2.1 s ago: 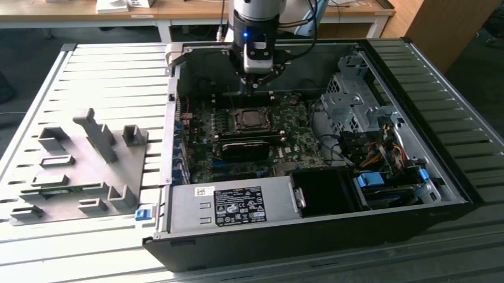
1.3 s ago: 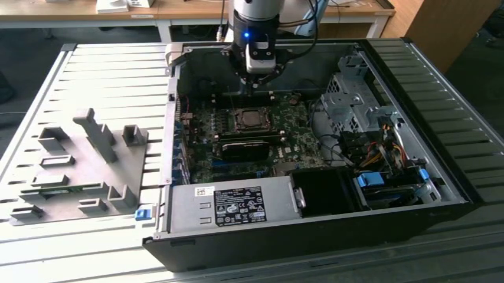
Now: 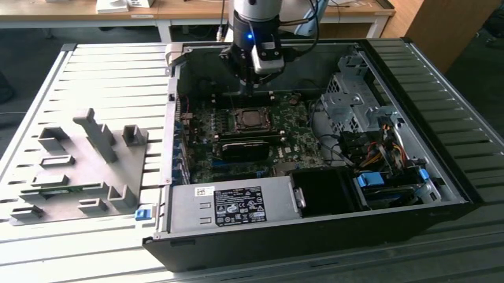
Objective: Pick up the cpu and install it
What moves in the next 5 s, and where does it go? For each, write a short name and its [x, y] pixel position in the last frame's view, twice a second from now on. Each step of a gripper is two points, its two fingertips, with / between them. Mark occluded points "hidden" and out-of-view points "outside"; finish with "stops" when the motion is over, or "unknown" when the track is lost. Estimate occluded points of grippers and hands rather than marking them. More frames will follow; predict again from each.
gripper: [251, 97]/[251, 97] [251, 98]/[250, 97] [250, 98]/[250, 98] [250, 98]/[250, 98] [250, 98]/[250, 98] [250, 99]/[250, 99] [243, 100]/[243, 100] [241, 100]/[241, 100] [234, 102]/[234, 102] [230, 102]/[230, 102] [230, 103]/[230, 103]

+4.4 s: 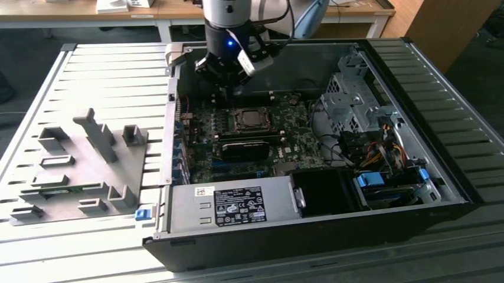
metal CPU socket lever: [232, 101] [232, 101] [232, 101] [232, 101] [232, 101] [232, 101] [232, 101] [232, 101] [232, 101] [234, 100] [243, 101]

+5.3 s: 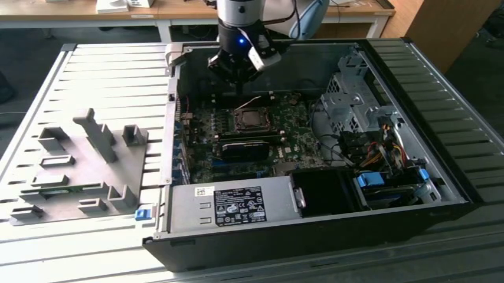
gripper: [240, 97]/[240, 97] [240, 97]/[240, 97] [240, 95]/[240, 95] [241, 96]/[241, 96] [242, 97]/[242, 97] [244, 98]/[244, 98] [246, 99]/[246, 99] [248, 99]/[247, 100] [249, 100]/[249, 100] stops

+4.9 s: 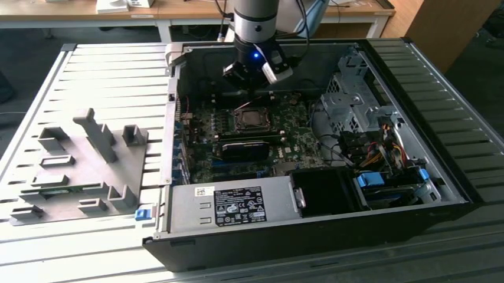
gripper: [251, 101]/[251, 101] [252, 101]/[252, 101] [255, 102]/[254, 102] [256, 103]/[256, 103] [256, 105]/[256, 105] [257, 106]/[257, 106] stops

